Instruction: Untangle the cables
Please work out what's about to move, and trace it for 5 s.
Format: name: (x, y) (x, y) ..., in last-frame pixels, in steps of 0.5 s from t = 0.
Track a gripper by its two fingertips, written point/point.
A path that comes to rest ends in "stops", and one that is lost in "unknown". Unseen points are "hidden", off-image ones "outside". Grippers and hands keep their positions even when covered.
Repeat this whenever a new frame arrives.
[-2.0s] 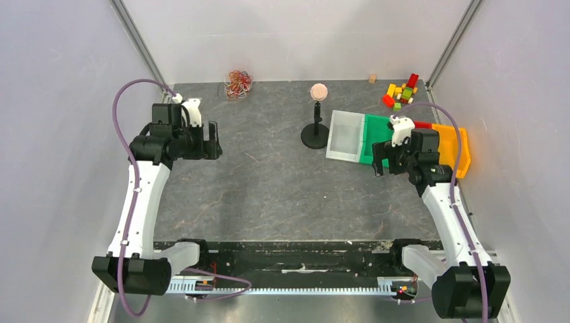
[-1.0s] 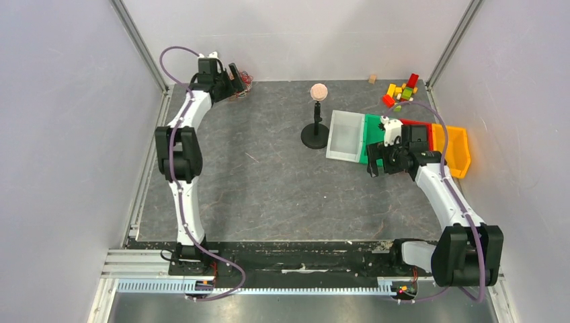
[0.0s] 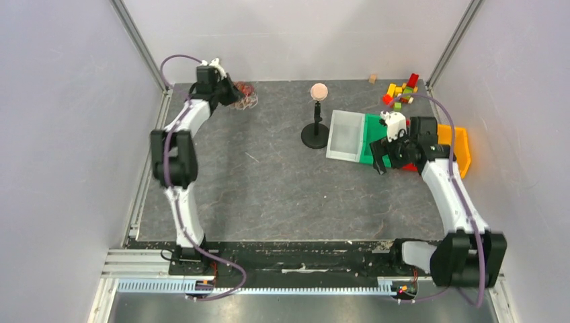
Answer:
tangled cable bundle: (242, 95) (275, 171) (290, 192) (291, 193) (277, 191) (263, 199) (264, 199) (265, 193) (263, 177) (268, 177) (269, 189)
red cable: (242, 91) (275, 168) (291, 190) (292, 189) (287, 186) (271, 198) (270, 196) (273, 190) (284, 170) (293, 168) (300, 173)
white cable: (244, 100) (273, 178) (288, 199) (290, 200) (277, 198) (263, 205) (264, 205) (264, 200) (266, 183) (270, 183) (270, 194)
yellow cable: (242, 94) (275, 168) (290, 189) (290, 190) (276, 187) (263, 197) (264, 197) (265, 191) (262, 176) (267, 175) (268, 188)
robot's left gripper: (244, 95)/(244, 95) (267, 179)/(267, 179) (289, 205)/(289, 205) (286, 203)/(286, 203) (261, 196)/(261, 196) (248, 202)/(248, 202) (251, 202)/(251, 202) (250, 198)/(250, 198) (246, 183)/(246, 183) (242, 187)/(244, 191) (242, 180)/(250, 194)
robot's right gripper: (373, 166)/(396, 155) (355, 189)/(369, 168) (311, 210)/(318, 188) (311, 190)/(312, 190) (333, 177)/(333, 177) (360, 149)/(361, 149) (298, 209)/(310, 190) (304, 199)/(305, 199) (343, 148)/(344, 148) (356, 138)/(356, 138) (347, 161)/(347, 161)

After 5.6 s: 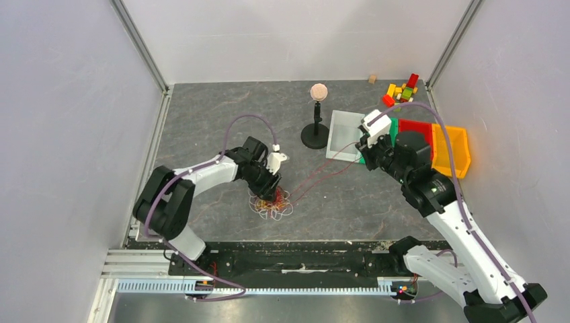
tangled cable bundle: (271, 203) (252, 198) (233, 194) stops
red cable: (308, 179) (340, 161) (373, 143) (420, 124) (422, 105) (397, 120) (448, 102) (465, 75) (456, 59) (449, 81) (442, 102)
white cable: (271, 206) (252, 202) (233, 196) stops
yellow cable: (269, 203) (251, 197) (232, 193) stops
robot's left gripper: (268, 193)/(273, 199) (237, 185)/(239, 186) (224, 187)/(232, 193) (221, 186)/(232, 192) (226, 180)/(236, 186) (228, 175)/(238, 181) stops
robot's right gripper: (357, 143)/(357, 143) (423, 103)/(423, 103) (463, 68)/(464, 68) (498, 47)/(499, 47) (470, 49)/(470, 49) (467, 26)/(468, 26) (499, 17)/(500, 17) outside outside (500, 29)/(501, 29) (460, 87)/(460, 87)

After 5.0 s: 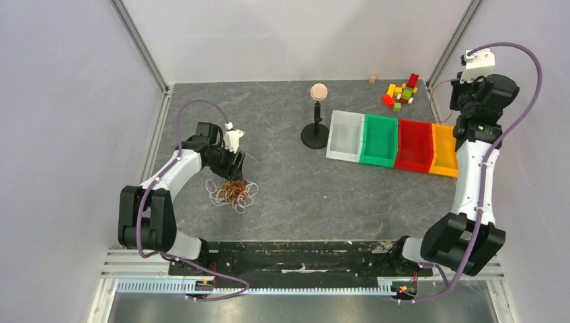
tangled cable bundle: (232, 194) (232, 194) (232, 194) (232, 194) (232, 194) (232, 194) (232, 194) (248, 194) (264, 193) (263, 191) (258, 190)
red cable: (442, 103) (437, 120) (428, 130) (419, 140) (415, 145) stops
white cable: (232, 196) (232, 196) (232, 196) (232, 196) (232, 196) (232, 196) (232, 196) (249, 197) (266, 197) (270, 194) (272, 191)
yellow cable: (232, 193) (232, 193) (232, 193) (232, 193) (232, 193) (232, 193) (232, 193) (246, 193) (261, 193) (261, 191) (256, 190)
robot's left gripper: (230, 172)/(241, 178) (230, 173)/(241, 178) (231, 174)/(242, 180) (231, 175)/(242, 180) (231, 175)/(242, 180) (231, 176)/(243, 181) (225, 172)/(238, 181) (245, 196)/(245, 196) (270, 190)/(270, 190) stops
robot's right gripper: (459, 87)/(459, 87) (437, 103)/(437, 103) (420, 143)/(421, 143) (424, 138)/(425, 138) (436, 130)/(437, 130) (417, 137)/(422, 136) (408, 122)/(435, 113) (335, 162)/(352, 150) (294, 192)/(305, 177) (284, 184)/(291, 175) (282, 186)/(286, 180)

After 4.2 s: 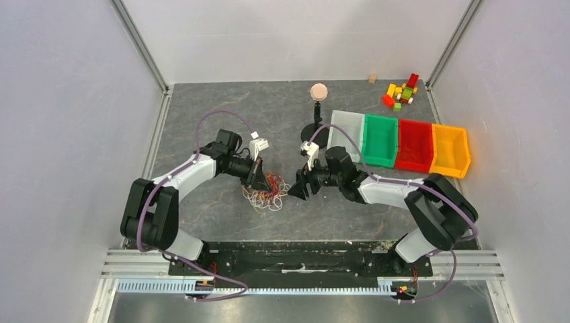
tangled cable bundle: (266, 192) (261, 191) (255, 190) (249, 189) (239, 189) (235, 187) (233, 185) stops
white cable: (269, 196) (271, 193) (273, 189) (277, 186) (300, 172) (331, 140) (355, 113) (372, 97) (386, 83) (378, 92) (366, 106)
yellow cable: (264, 192) (258, 191) (253, 190) (247, 189) (238, 190) (233, 190) (232, 188) stops
robot's left gripper: (271, 190)/(271, 190) (271, 190)/(271, 190) (267, 188)/(267, 188) (251, 191)/(251, 191) (241, 192)/(241, 192) (235, 189)/(237, 191) (231, 187)/(237, 191) (230, 187)/(234, 189) (227, 179)/(236, 183) stops
robot's right gripper: (288, 192)/(296, 181) (280, 186)/(287, 177) (286, 185)/(286, 184) (310, 169)/(310, 169) (361, 155)/(361, 155) (423, 94)/(423, 94) (452, 40)/(453, 40) (471, 8)/(472, 8) (421, 42)/(421, 42) (403, 57)/(403, 57) (379, 74)/(379, 74)

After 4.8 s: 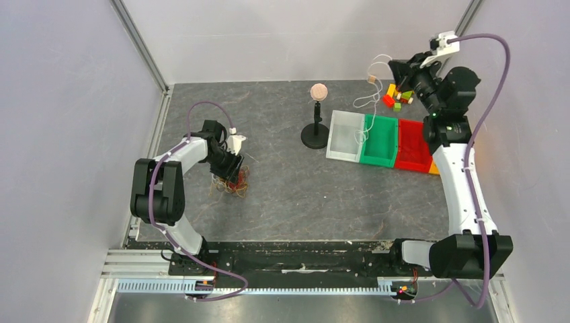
tangled cable bundle: (231, 182) (231, 182) (232, 182) (242, 184) (266, 192) (267, 191) (268, 191) (272, 191) (273, 187) (274, 176) (274, 168)
white cable: (370, 100) (357, 121) (346, 139) (346, 139) (346, 139) (346, 139) (346, 139) (346, 139) hidden hidden hidden
yellow cable: (230, 185) (230, 185) (231, 185) (241, 186) (265, 194) (267, 194) (268, 194) (273, 189) (273, 176) (269, 154) (278, 119)
robot's left gripper: (228, 179)/(236, 183) (228, 179)/(236, 183) (229, 179)/(238, 184) (249, 184)/(249, 184) (274, 190)/(274, 190) (278, 186)/(278, 186) (280, 185)/(280, 185) (277, 184)/(279, 181) (234, 160)/(243, 157) (272, 163)/(281, 175) (256, 164)/(259, 165)
robot's right gripper: (391, 61)/(391, 61) (366, 99)/(367, 99) (345, 128)/(348, 126) (344, 130)/(362, 121) (301, 182)/(311, 173) (267, 195)/(274, 181) (259, 198)/(262, 182) (258, 185)/(258, 185) (266, 153)/(266, 153) (257, 131)/(257, 131) (277, 65)/(277, 64)

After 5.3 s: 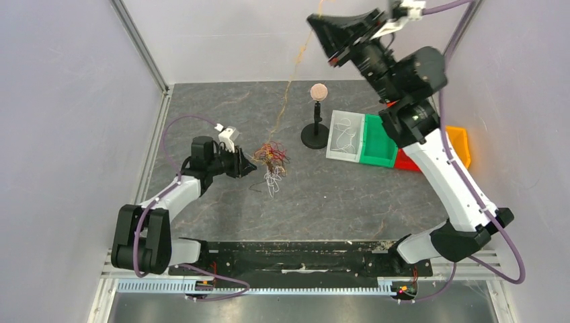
tangled cable bundle: (272, 165) (293, 171) (304, 171) (295, 168) (282, 171) (272, 178) (262, 185) (259, 186) (259, 184) stops
yellow cable: (289, 92) (302, 92) (312, 89) (321, 86) (320, 105) (307, 146) (295, 187) (291, 200) (293, 195) (296, 190) (292, 181)
robot's left gripper: (252, 165)/(255, 167) (271, 145)/(281, 159) (301, 145)/(311, 157) (280, 161)/(284, 164) (247, 157)/(247, 157) (229, 173)/(229, 173) (239, 177)/(239, 177) (239, 173)/(239, 173) (227, 150)/(236, 161) (271, 179)/(276, 191) (251, 173)/(253, 174)
robot's right gripper: (310, 15)/(310, 15) (312, 17)/(312, 17) (310, 18)/(311, 17) outside outside (337, 172)/(337, 172) (304, 205)/(309, 181) (282, 218)/(282, 199) (280, 207)/(280, 207) (273, 186)/(273, 185) (295, 126)/(295, 126)

